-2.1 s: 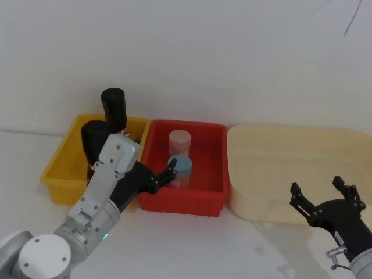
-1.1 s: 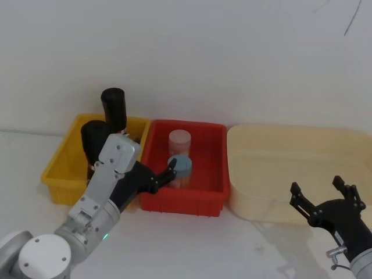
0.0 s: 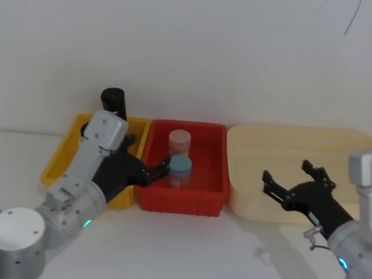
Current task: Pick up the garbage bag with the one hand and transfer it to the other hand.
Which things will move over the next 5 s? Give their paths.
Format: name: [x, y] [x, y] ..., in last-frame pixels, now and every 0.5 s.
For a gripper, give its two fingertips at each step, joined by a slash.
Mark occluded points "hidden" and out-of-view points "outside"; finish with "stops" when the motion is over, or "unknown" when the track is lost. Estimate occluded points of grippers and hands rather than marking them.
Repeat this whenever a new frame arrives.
black garbage bag roll: [97, 152] [97, 152] [97, 152] [97, 152] [97, 150] [97, 150] [97, 150] [99, 149] [104, 151] [106, 152] [107, 153]
robot's left gripper: [142, 135]/[175, 157] [100, 138]/[136, 159] [62, 133]/[100, 153] [55, 133]/[91, 151] [60, 129]/[94, 147] [78, 125]/[108, 142] [92, 123]/[118, 139] [109, 120]/[133, 137] [118, 119]/[138, 134] [123, 121]/[136, 131] [124, 121]/[136, 131]
robot's right gripper: [263, 175]/[301, 164] [223, 163]/[259, 149] [194, 160]/[229, 143] [181, 161]/[215, 144] [176, 159]/[210, 143] [176, 157]/[209, 141] [174, 155]/[207, 141] [174, 153]/[206, 139] [172, 157]/[204, 144] [169, 163]/[201, 149] [161, 166]/[193, 151]

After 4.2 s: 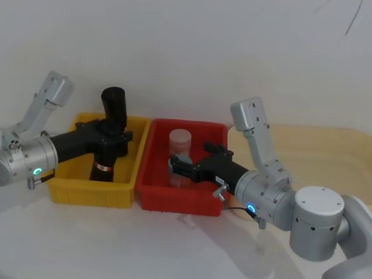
black garbage bag roll: [106, 152] [106, 152] [107, 153] [108, 153] [108, 153] [108, 153] [108, 153] [108, 153] [108, 152] [109, 151] [112, 122]
toothpick jar with blue lid: [180, 173] [180, 173] [180, 173] [180, 173] [180, 173] [180, 173] [180, 173] [180, 173] [180, 171] [179, 169] [183, 147]
robot's left gripper: [121, 120]/[137, 133] [124, 121]/[136, 131] [124, 122]/[136, 131] [124, 121]/[136, 131] [124, 121]/[136, 131] [124, 121]/[136, 131] [124, 121]/[136, 131] [124, 121]/[136, 131] [124, 121]/[136, 131] [125, 121]/[137, 131] [130, 96]/[143, 109]
robot's right gripper: [171, 159]/[203, 146] [167, 164]/[199, 150] [158, 166]/[189, 151] [154, 166]/[185, 151] [158, 165]/[188, 151] [159, 166]/[190, 152] [160, 171]/[190, 155] [163, 170]/[189, 157] [166, 168]/[186, 158] [166, 167]/[186, 157] [169, 146]/[190, 136]

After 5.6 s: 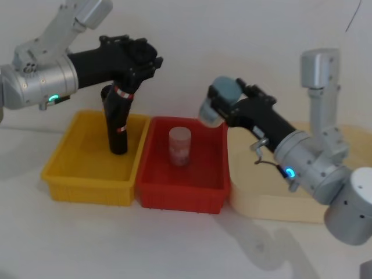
black garbage bag roll: [128, 80] [160, 63] [196, 54] [215, 52] [222, 52] [224, 53] stops
toothpick jar with blue lid: [220, 102] [272, 102] [308, 114] [312, 158] [292, 174] [280, 184] [280, 183] [280, 184] [280, 183] stops
robot's left gripper: [154, 44]/[167, 61] [185, 25]/[196, 43] [220, 13]/[229, 30] [239, 11]/[247, 28] [245, 12]/[253, 28] stops
robot's right gripper: [211, 92]/[236, 85] [266, 87]/[292, 83] [302, 105]/[328, 102] [313, 111]/[341, 109] [308, 112]/[347, 109] [287, 96]/[324, 91] [241, 79]/[278, 70] [210, 76]/[248, 65] [202, 73]/[240, 63] [200, 66]/[239, 56] [198, 58]/[236, 49]

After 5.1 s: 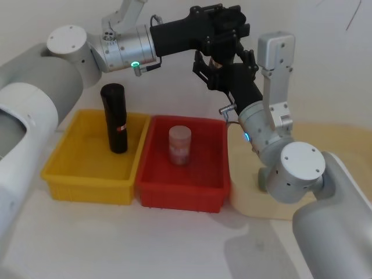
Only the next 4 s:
black garbage bag roll: [225, 50] [225, 51] [224, 52] [234, 52] [259, 50] [293, 51] [344, 69] [331, 159] [345, 187]
robot's left gripper: [248, 12]/[255, 29] [247, 12]/[255, 29] [247, 12]/[255, 29] [246, 9]/[257, 32] [244, 5]/[258, 36] stops
robot's right gripper: [197, 57]/[235, 49] [203, 53]/[227, 47] [205, 52]/[224, 48] [204, 52]/[224, 47] [223, 47]/[243, 44] [276, 48]/[296, 46] [326, 66]/[347, 64] [333, 74]/[371, 69] [335, 77]/outside

